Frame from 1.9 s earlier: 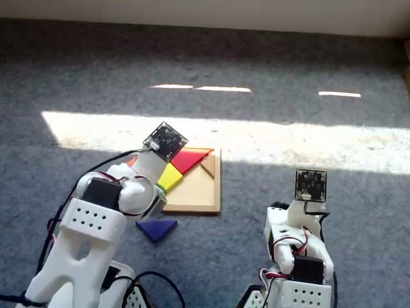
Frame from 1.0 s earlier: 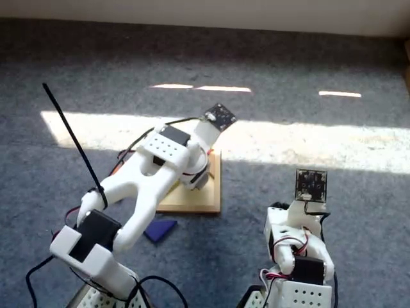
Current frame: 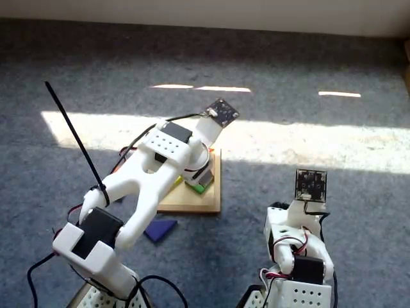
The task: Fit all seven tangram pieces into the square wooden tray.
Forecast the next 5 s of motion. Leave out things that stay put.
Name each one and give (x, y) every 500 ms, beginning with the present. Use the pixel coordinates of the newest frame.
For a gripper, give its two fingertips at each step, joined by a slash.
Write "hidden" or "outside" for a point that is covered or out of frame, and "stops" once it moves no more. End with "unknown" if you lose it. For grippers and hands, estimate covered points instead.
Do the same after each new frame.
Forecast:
left gripper: (191, 169)/(206, 186) (191, 166)/(203, 179) (172, 156)/(184, 169) (149, 145)/(160, 158) (131, 162)/(142, 180) (114, 187)/(126, 209) (113, 184)/(124, 204) (114, 187)/(124, 200) (142, 186)/(150, 199) (166, 187)/(173, 200) (184, 189)/(192, 203)

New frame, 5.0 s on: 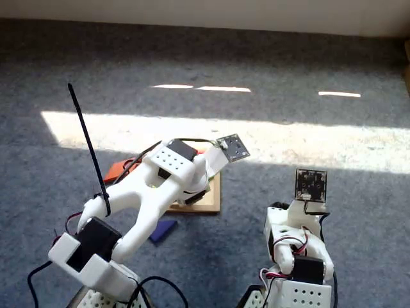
small blue triangle: hidden (181, 195) (183, 193) (183, 191) (184, 189) (185, 185) (184, 185) (182, 185) stops
left gripper: (184, 189)/(192, 203) (186, 183)/(198, 200) (176, 179)/(187, 194) (169, 177)/(179, 191) (168, 178)/(177, 192) (167, 178)/(177, 191) (166, 174)/(175, 186) (168, 173)/(178, 185) (171, 172)/(181, 184) (153, 161)/(163, 174) (126, 156)/(137, 172)

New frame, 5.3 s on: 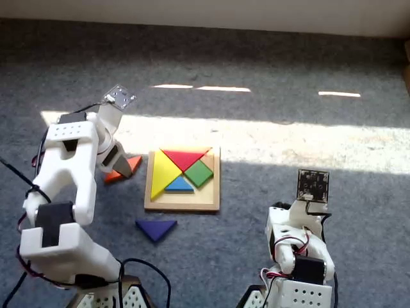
orange parallelogram: (123, 169) (117, 169) (118, 169) (128, 173) hidden hidden (181, 209) (182, 208) (179, 202) (179, 198) (181, 198)
left gripper: (115, 157)/(129, 177) (115, 160)/(129, 177) (114, 164)/(127, 176) (126, 167)/(140, 181) (152, 179)/(161, 195) (177, 191)/(182, 208) (176, 201)/(179, 220) (171, 195)/(176, 212) (165, 189)/(170, 204) (162, 185)/(169, 199) (166, 187)/(173, 201)

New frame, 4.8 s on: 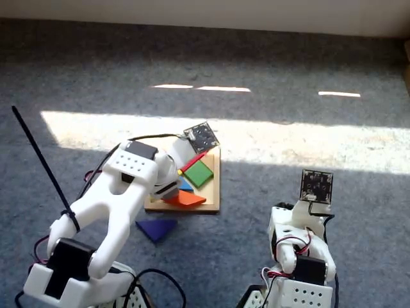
orange parallelogram: (183, 198) (179, 196) (176, 195) (172, 193) (169, 191) (169, 191) hidden hidden hidden (169, 191) (169, 191)
left gripper: (165, 186)/(172, 200) (168, 189)/(176, 202) (172, 192)/(180, 205) (167, 188)/(175, 200) (156, 190)/(166, 203) (149, 212)/(160, 232) (146, 229)/(158, 255) (147, 227)/(157, 254) (149, 224)/(156, 253) stops

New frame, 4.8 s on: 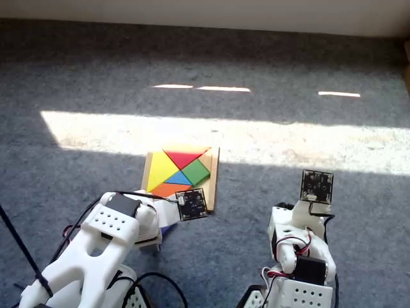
purple triangle: (156, 229) (156, 229) (157, 229) (158, 229) (158, 229) (158, 229) hidden hidden hidden hidden (196, 194)
left gripper: (150, 222)/(154, 253) (151, 222)/(154, 253) (152, 222)/(156, 251) (153, 222)/(158, 249) (154, 223)/(160, 246) (155, 224)/(161, 248) (161, 218)/(168, 239) (171, 205)/(179, 224) (182, 192)/(191, 209) (190, 186)/(200, 201) (195, 187)/(206, 203)

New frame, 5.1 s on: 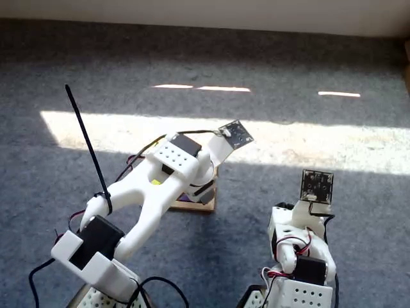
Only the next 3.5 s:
left gripper: (196, 188)/(207, 204) (197, 180)/(209, 200) (171, 165)/(183, 178) (127, 165)/(140, 173) (102, 185)/(116, 189) (105, 196)/(118, 201) (107, 207)/(120, 212) (110, 216)/(122, 221)
right gripper: (281, 207)/(293, 208) (281, 207)/(293, 208) (281, 207)/(293, 208) (281, 207)/(293, 208) (281, 208)/(293, 209) (280, 213)/(292, 214) (279, 219)/(291, 219) (279, 223)/(290, 223)

